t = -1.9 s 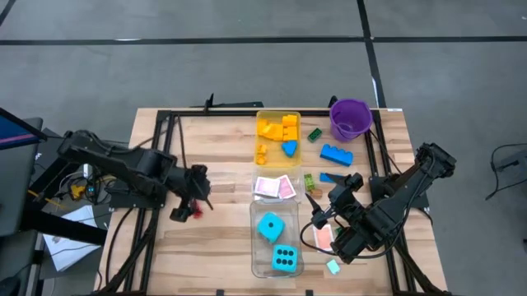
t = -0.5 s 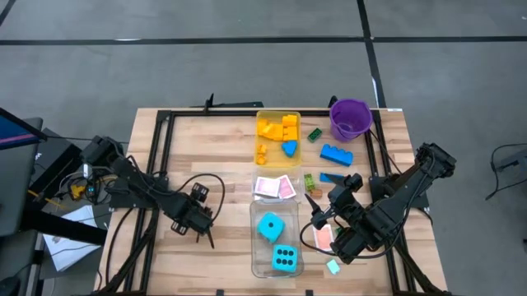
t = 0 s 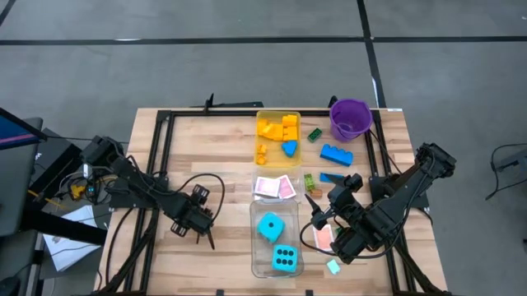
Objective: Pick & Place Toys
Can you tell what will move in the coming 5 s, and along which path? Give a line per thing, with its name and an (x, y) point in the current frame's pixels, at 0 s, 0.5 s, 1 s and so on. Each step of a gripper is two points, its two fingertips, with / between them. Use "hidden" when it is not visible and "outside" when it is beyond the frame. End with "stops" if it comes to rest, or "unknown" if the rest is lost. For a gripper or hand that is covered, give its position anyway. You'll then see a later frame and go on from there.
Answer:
red toy brick: hidden hidden hidden hidden hidden hidden hidden hidden hidden (229, 190) (239, 181)
robot's left gripper: (199, 204)/(192, 216) (201, 206)/(194, 216) (200, 207)/(193, 217) (200, 207)/(191, 219) (201, 205)/(192, 216) (200, 202)/(190, 212) (199, 201)/(192, 209) (198, 203)/(193, 209) (212, 203)/(208, 210) (228, 191)/(226, 198) (235, 183)/(234, 191)

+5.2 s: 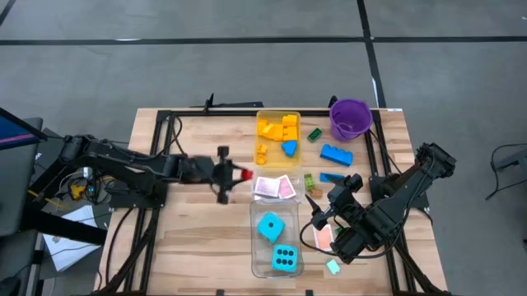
red toy brick: (246, 174) (259, 148) (266, 137) (267, 144) (266, 146) (275, 152) stops
robot's left gripper: (247, 170)/(247, 178) (265, 136)/(266, 143) (268, 133)/(269, 139) (266, 144)/(267, 150) (267, 144)/(267, 150) (266, 142)/(268, 152) (266, 138)/(268, 148) (242, 144)/(242, 145) (238, 177)/(238, 177) (221, 179)/(221, 179) (209, 178)/(209, 178)

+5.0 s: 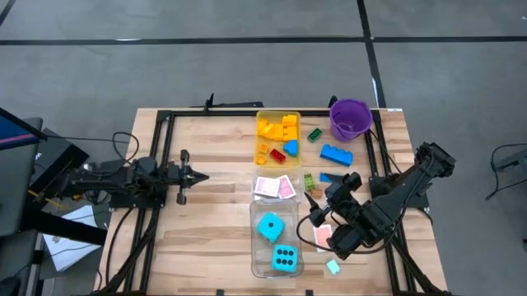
robot's right gripper: (305, 192)/(324, 174) (305, 191)/(324, 174) (307, 190)/(327, 174) (300, 203)/(318, 186) (309, 238)/(329, 226) (324, 273)/(345, 263) (326, 280)/(347, 270) (326, 273)/(346, 262) (326, 271)/(343, 263) (328, 269)/(338, 263) (331, 267)/(338, 264)

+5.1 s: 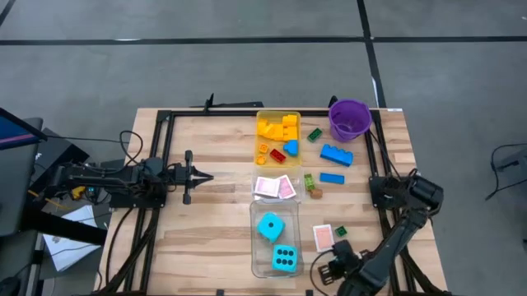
pale mint toy brick: hidden (335, 219) hidden hidden hidden hidden (274, 145) stops
robot's right gripper: (333, 265)/(340, 262) (331, 220)/(338, 218) (304, 155)/(311, 151) (286, 132)/(292, 128) (280, 144)/(285, 141) (277, 146)/(283, 141) (285, 143)/(291, 138) (308, 169)/(317, 163) (322, 200)/(329, 189) (322, 203)/(327, 190) (317, 199)/(320, 186)

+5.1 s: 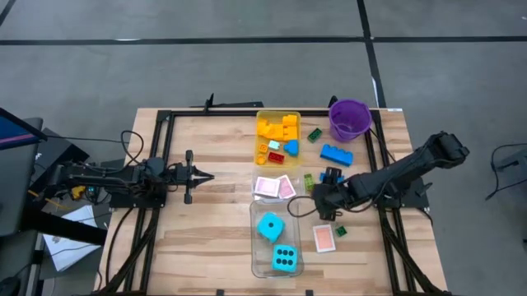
brown toy brick: hidden hidden hidden hidden hidden (325, 178) (316, 171) (301, 158) (285, 145) (275, 143) (272, 146)
robot's right gripper: (317, 199)/(319, 186) (316, 200)/(317, 187) (315, 199)/(317, 186) (315, 195)/(316, 188) (317, 200)/(318, 193) (324, 193)/(326, 186) (321, 172)/(324, 165) (303, 156)/(306, 149) (284, 145)/(286, 139) (270, 148)/(272, 142) (271, 150)/(273, 144)

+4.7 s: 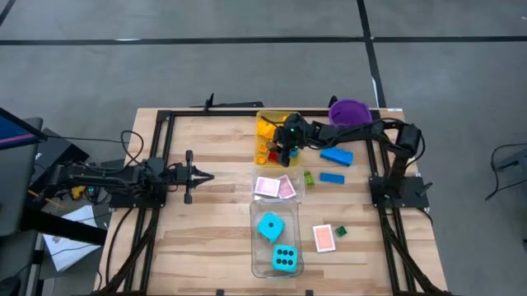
robot's right gripper: (270, 150)/(272, 144) (271, 150)/(273, 144) (266, 144)/(269, 137) (267, 145)/(271, 135) (277, 139)/(282, 130) (304, 162)/(311, 152) (322, 186)/(330, 177) (334, 215)/(343, 208) (339, 236)/(349, 229) (339, 234)/(349, 227) (336, 231)/(346, 224)

